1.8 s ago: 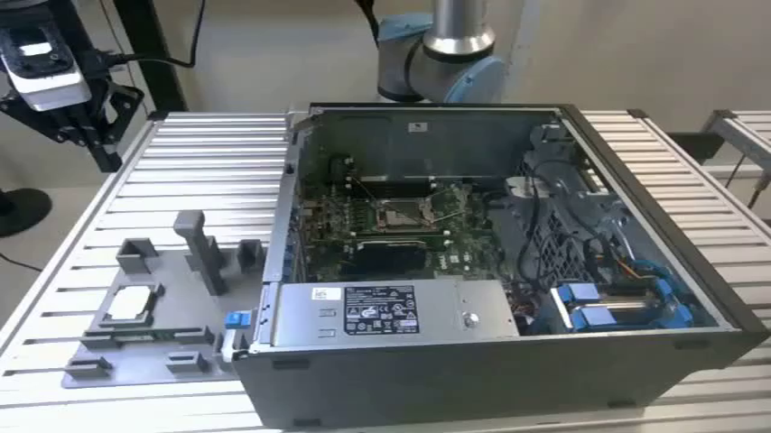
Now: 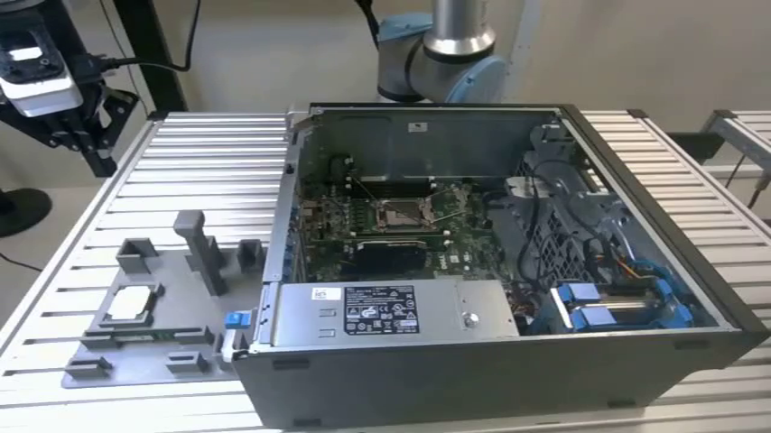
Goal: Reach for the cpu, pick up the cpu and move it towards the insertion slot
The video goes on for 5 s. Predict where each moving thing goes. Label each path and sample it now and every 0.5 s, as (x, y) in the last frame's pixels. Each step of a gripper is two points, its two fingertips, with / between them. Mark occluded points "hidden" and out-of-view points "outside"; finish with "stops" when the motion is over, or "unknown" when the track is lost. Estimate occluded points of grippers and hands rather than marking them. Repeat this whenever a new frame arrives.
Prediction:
gripper: (105, 167)/(105, 167) (100, 175)/(100, 175) (94, 181)/(94, 181) (88, 186)/(88, 186) (86, 188)/(86, 188) (85, 188)/(85, 188) (85, 188)/(85, 188) (124, 179)/(34, 180) stops

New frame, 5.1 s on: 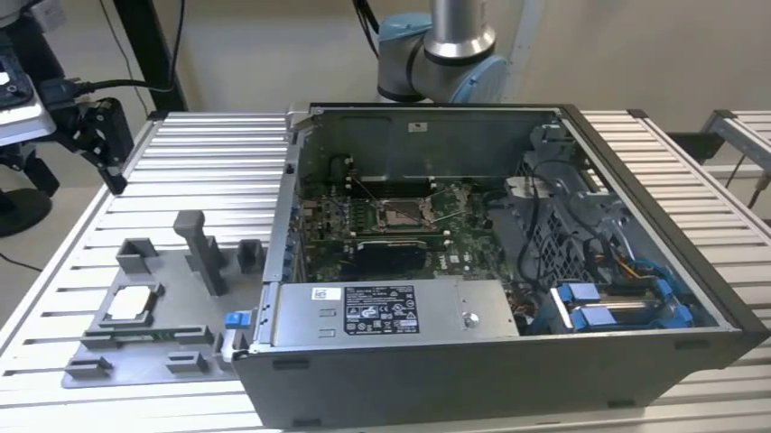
gripper: (125, 181)/(36, 182) (126, 184)/(38, 185) (128, 187)/(40, 188) (129, 190)/(42, 192) (130, 194)/(44, 196) (131, 198)/(46, 200) (132, 201)/(48, 203) (133, 204)/(49, 207) (135, 208)/(51, 210) stops

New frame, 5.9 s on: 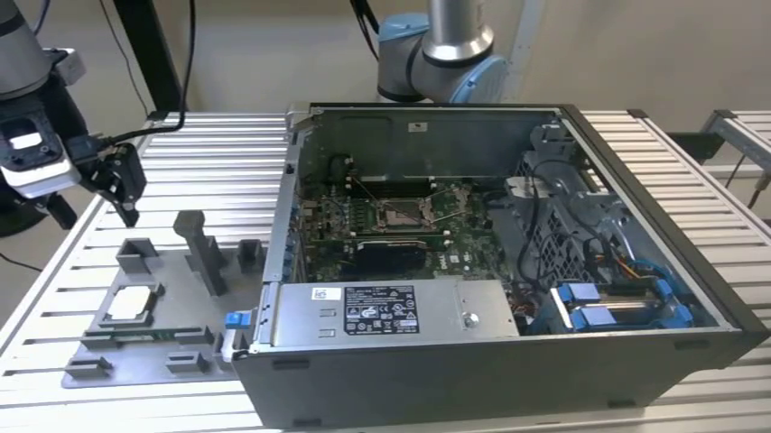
gripper: (136, 214)/(54, 216) (137, 216)/(56, 218) (138, 218)/(57, 220) (139, 220)/(59, 222) (140, 222)/(60, 224) (141, 224)/(61, 226) (141, 227)/(62, 229) (141, 231)/(62, 234) (141, 235)/(62, 238) (142, 239)/(63, 242) (143, 243)/(65, 246)

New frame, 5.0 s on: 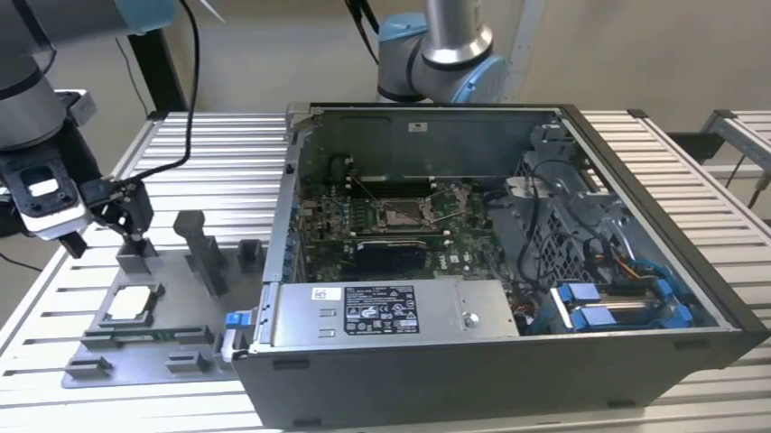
gripper: (143, 243)/(65, 246) (144, 247)/(67, 250) (146, 250)/(69, 253) (148, 253)/(71, 256) (149, 256)/(74, 259) (151, 259)/(76, 262) (152, 262)/(78, 265) (153, 264)/(79, 267) (154, 267)/(80, 270) (152, 272)/(79, 276) (152, 277)/(78, 281)

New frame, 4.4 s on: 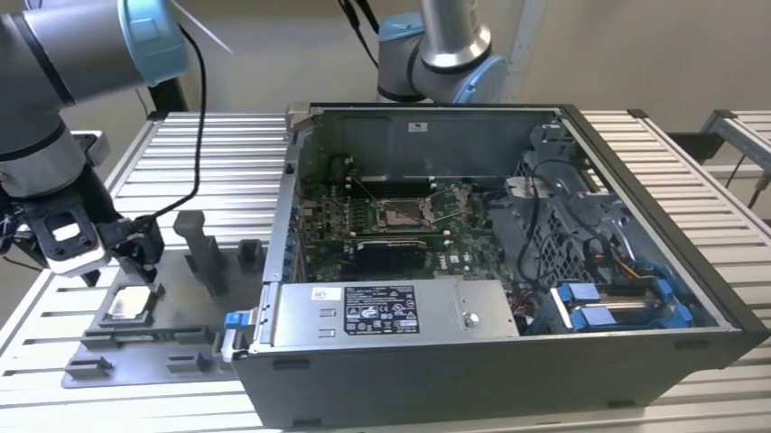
gripper: (153, 271)/(79, 275) (152, 277)/(78, 280) (152, 281)/(78, 284) (154, 285)/(80, 289) (154, 286)/(81, 289) (154, 286)/(81, 290) (155, 287)/(82, 291) (156, 288)/(83, 292) stops

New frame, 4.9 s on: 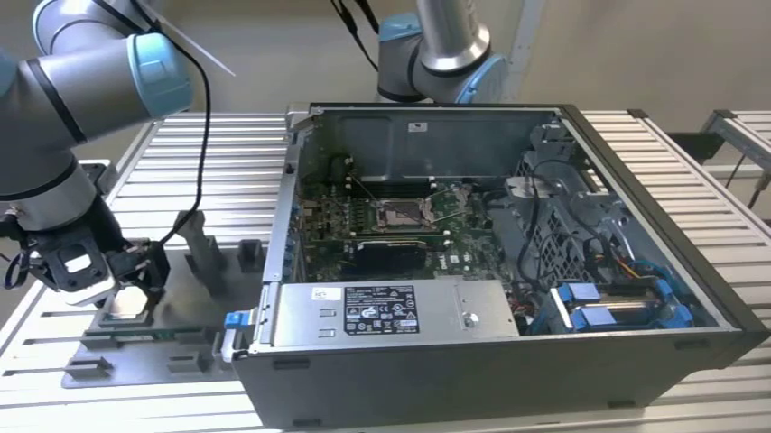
gripper: (158, 292)/(86, 296) (153, 294)/(93, 297) (126, 300)/(126, 300) (126, 300)/(126, 300) (127, 300)/(127, 300) (127, 300)/(127, 300) (158, 293)/(87, 296) (158, 293)/(87, 296) (158, 293)/(87, 297) (158, 293)/(87, 297) (127, 300)/(127, 300)

